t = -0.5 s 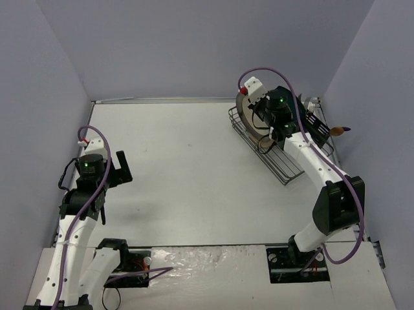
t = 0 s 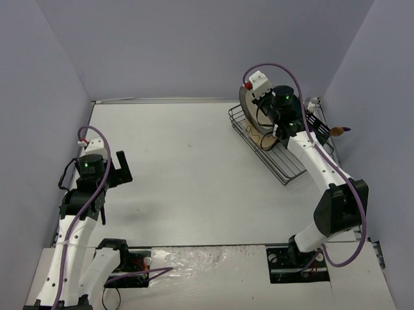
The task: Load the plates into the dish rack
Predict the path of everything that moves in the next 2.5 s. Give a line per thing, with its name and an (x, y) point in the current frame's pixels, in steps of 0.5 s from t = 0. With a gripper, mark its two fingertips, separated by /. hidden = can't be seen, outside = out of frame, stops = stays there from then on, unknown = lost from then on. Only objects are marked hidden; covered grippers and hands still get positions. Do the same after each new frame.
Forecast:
cream plate with gray rim: (257, 111) (258, 115) (256, 125) stops
robot's left gripper: (100, 176)/(127, 169) (100, 176)/(127, 169) (100, 176)/(127, 169) (100, 176)/(127, 169) (96, 173)/(124, 167) (86, 178)/(116, 172)
robot's right gripper: (266, 96)/(267, 95) (265, 102)/(267, 101) (261, 114)/(265, 111) (257, 106)/(280, 96) (300, 114)/(335, 117) (302, 148)/(334, 149)

